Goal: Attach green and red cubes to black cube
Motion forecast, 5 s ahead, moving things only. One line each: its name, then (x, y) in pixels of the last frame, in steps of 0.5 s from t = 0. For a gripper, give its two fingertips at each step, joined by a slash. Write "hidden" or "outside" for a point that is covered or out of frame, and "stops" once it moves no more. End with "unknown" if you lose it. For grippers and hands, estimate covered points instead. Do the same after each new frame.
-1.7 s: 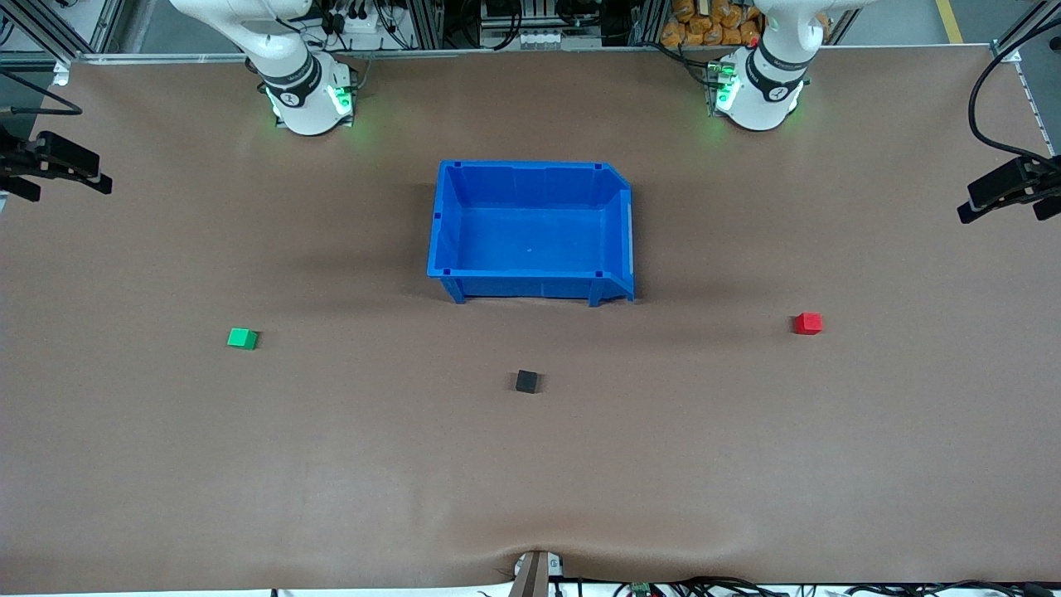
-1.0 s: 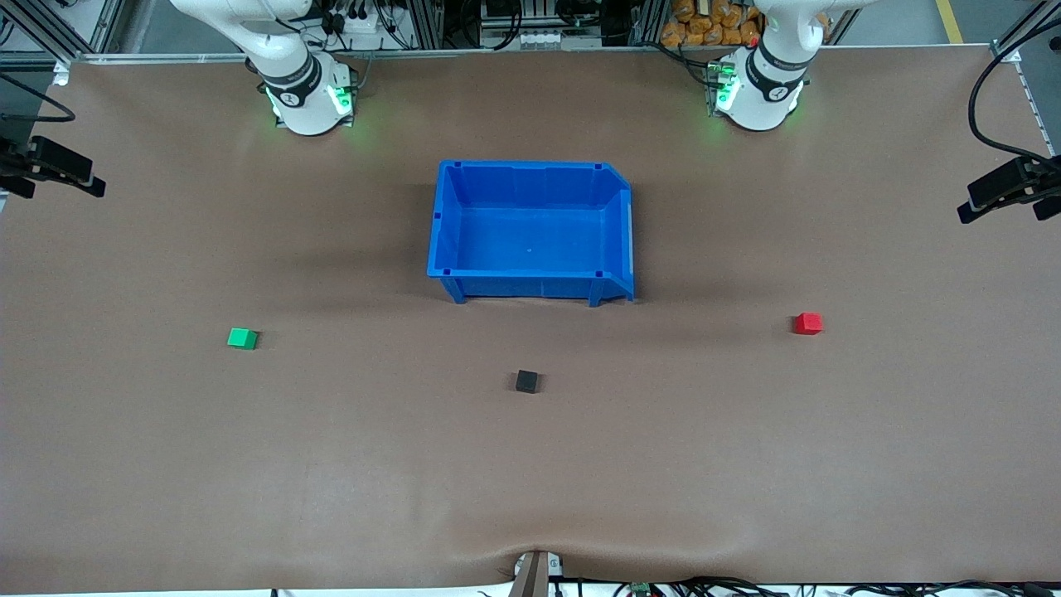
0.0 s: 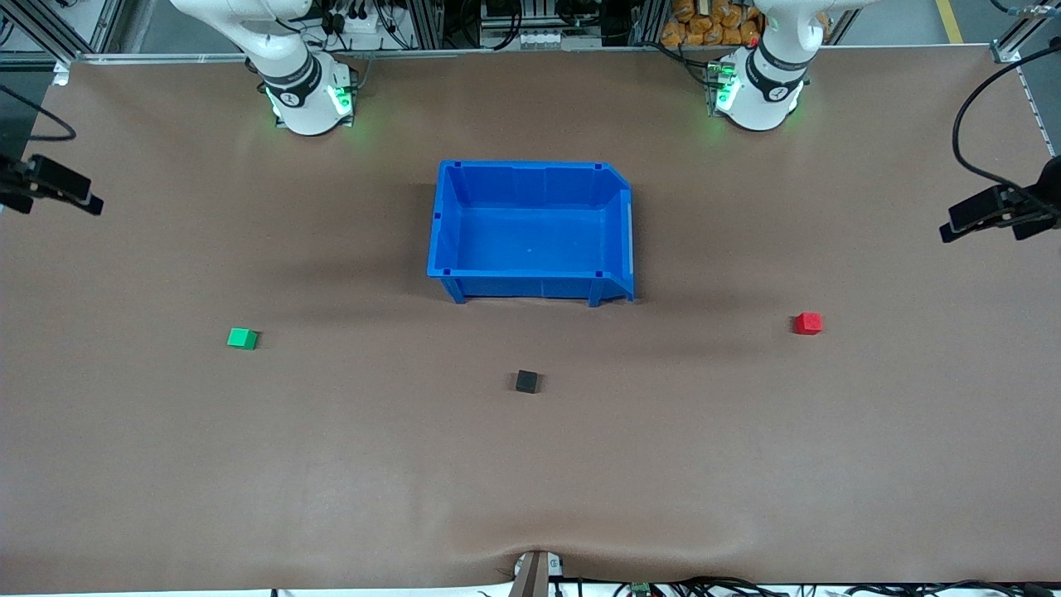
robot's left gripper: (942, 244)/(1011, 241) (915, 268)/(979, 266) (907, 278)/(970, 277) (904, 295)/(966, 294) (872, 335)/(930, 334) (826, 356)/(879, 353) (815, 372)/(863, 364) (793, 354)/(836, 347) (786, 338)/(829, 332) (797, 334)/(840, 332) (793, 333)/(833, 330)
robot's right gripper: (36, 211)/(101, 212) (96, 274)/(153, 276) (148, 293)/(199, 294) (186, 304)/(232, 299) (195, 327)/(239, 323) (199, 339)/(242, 336) (207, 338)/(249, 338) (208, 337)/(249, 338) (216, 334)/(257, 335) (216, 335)/(256, 336) (230, 337)/(249, 337)

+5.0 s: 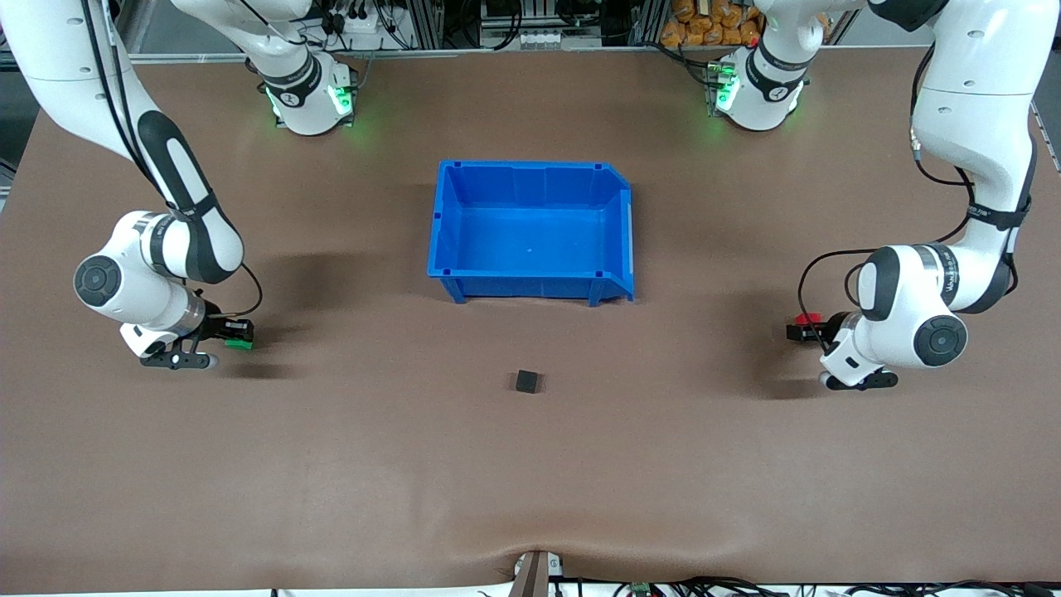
green cube: (239, 338) (239, 338) (239, 338) (236, 343) (224, 354) (219, 364) (229, 372) (239, 381) (248, 379) (256, 372) (265, 367)
red cube: (807, 323) (807, 323) (798, 326) (785, 331) (742, 347) (683, 365) (637, 379) (591, 393) (569, 396) (556, 394) (548, 388)
robot's left gripper: (793, 333)/(832, 330) (798, 332)/(823, 330) (796, 332)/(813, 331) (779, 331)/(796, 329) (741, 357)/(755, 349) (679, 376)/(689, 361) (632, 395)/(637, 377) (586, 404)/(588, 385) (570, 405)/(571, 387) (557, 402)/(558, 384) (550, 398)/(552, 380)
robot's right gripper: (231, 337)/(248, 337) (231, 337)/(248, 337) (231, 337)/(248, 337) (229, 341)/(246, 339) (215, 353)/(233, 345) (192, 378)/(206, 362) (213, 395)/(221, 376) (230, 396)/(235, 376) (236, 395)/(240, 375) (251, 384)/(254, 364) (257, 379)/(260, 360)

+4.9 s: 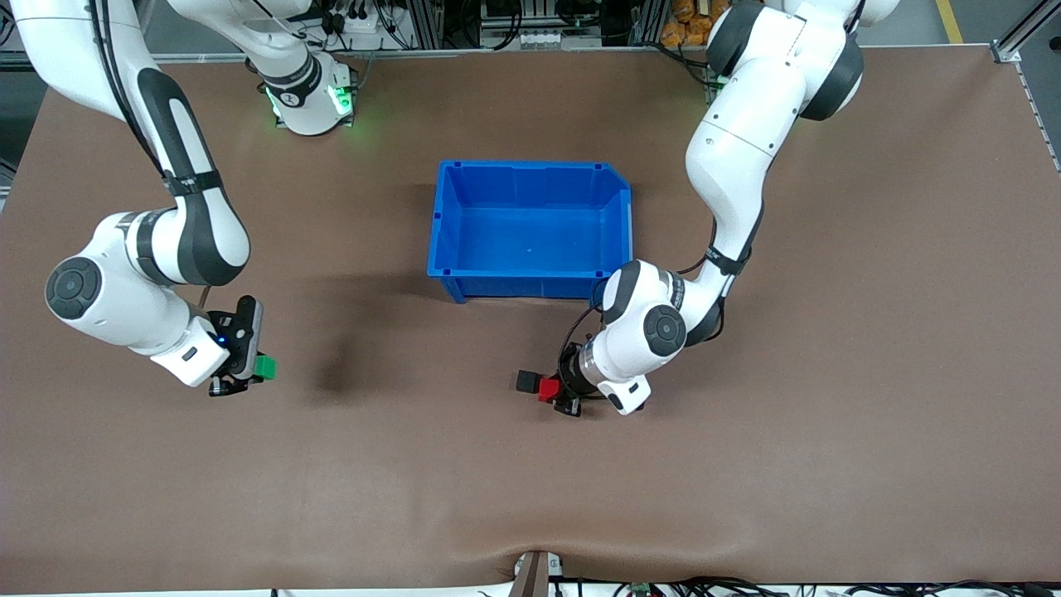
green cube: (264, 366) (278, 370) (292, 374) (303, 376) hidden hidden hidden hidden hidden hidden hidden
robot's left gripper: (551, 398)/(552, 380) (547, 396)/(549, 378) (540, 390)/(540, 372) (540, 391)/(540, 370) (553, 406)/(556, 362) (597, 417)/(604, 370) (654, 416)/(673, 370) (733, 393)/(768, 354) (852, 352)/(898, 319) (924, 305)/(990, 289) (958, 269)/(1034, 275)
robot's right gripper: (257, 379)/(260, 360) (260, 378)/(263, 358) (269, 376)/(273, 356) (313, 390)/(317, 370) (381, 388)/(387, 368) (422, 389)/(430, 371) (449, 397)/(454, 379) (469, 389)/(473, 371) (477, 386)/(482, 368) (483, 390)/(488, 373) (489, 390)/(493, 373)

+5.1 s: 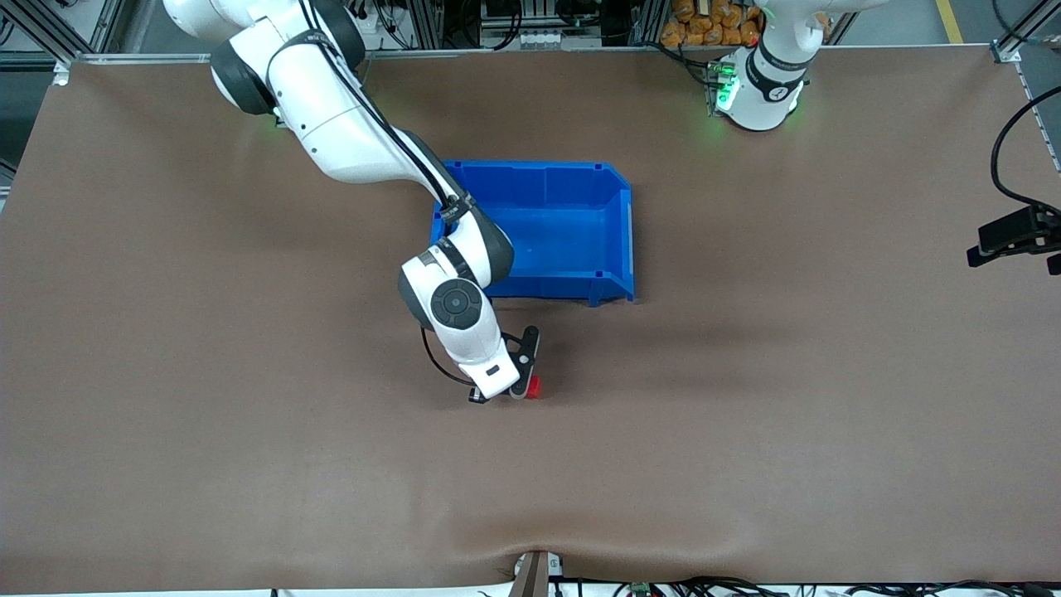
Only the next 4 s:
robot's left gripper: (968, 268)/(1044, 274) (932, 225)/(1003, 234) (946, 221)/(1019, 227) (950, 211)/(1023, 214) (940, 210)/(1012, 215) stops
robot's right gripper: (489, 390)/(494, 373) (490, 400)/(498, 369) (488, 406)/(500, 364) (446, 405)/(471, 364) (317, 418)/(364, 383) (130, 360)/(195, 334) (40, 254)/(110, 243) (50, 205)/(112, 206) (49, 198)/(111, 199)

